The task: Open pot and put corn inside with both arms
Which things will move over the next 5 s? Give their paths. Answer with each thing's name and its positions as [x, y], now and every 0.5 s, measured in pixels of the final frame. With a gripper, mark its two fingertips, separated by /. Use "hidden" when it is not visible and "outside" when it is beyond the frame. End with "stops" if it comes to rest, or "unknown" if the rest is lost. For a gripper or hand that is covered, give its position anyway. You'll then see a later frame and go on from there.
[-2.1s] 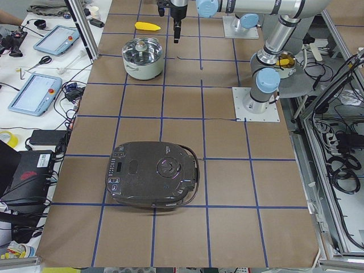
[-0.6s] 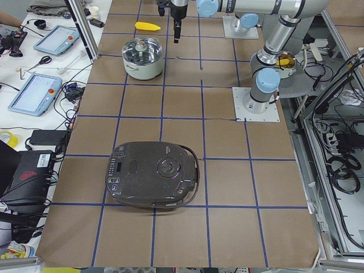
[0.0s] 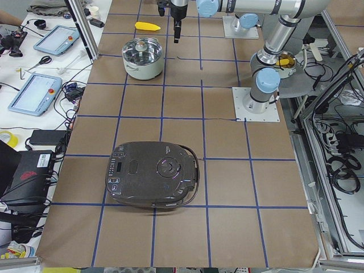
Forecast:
robot's left gripper: [176, 44]/[176, 33] [176, 44]/[176, 33] [176, 44]/[176, 33] [176, 44]/[176, 33] [174, 45]/[175, 34] [158, 48]/[159, 37] [142, 50]/[143, 40] [137, 50]/[139, 41] [137, 52]/[139, 43] [139, 52]/[140, 44] [140, 50]/[141, 45]
robot's right gripper: outside outside outside outside [161, 5]/outside [151, 17]/[154, 10] [148, 26]/[152, 19] [147, 32]/[150, 25] [144, 33]/[148, 27] [142, 28]/[143, 26] [137, 19]/[138, 17]

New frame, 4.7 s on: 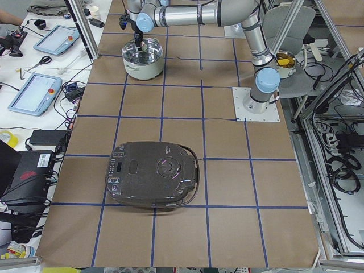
glass pot lid: [142, 51] [140, 57] [138, 64] [141, 78] [150, 100] [157, 116] stops
yellow corn cob: hidden hidden hidden hidden hidden [135, 43] [142, 59] stops
robot's left gripper: [140, 52]/[141, 44] [139, 46]/[140, 41] [135, 56]/[135, 50] [140, 84]/[140, 78] [153, 111]/[152, 104] [156, 116]/[156, 109] [157, 116]/[158, 109] [156, 117]/[158, 111] [158, 117]/[159, 111] [157, 115]/[160, 104] [156, 81]/[158, 68]
robot's right gripper: [139, 23]/[140, 21] [135, 18]/[136, 16] [134, 21]/[134, 18] [134, 29]/[134, 26] [132, 40]/[133, 37] [131, 44]/[132, 38] [132, 41]/[134, 33] [143, 19]/[146, 12] [160, 2]/outside [173, 0]/outside outside

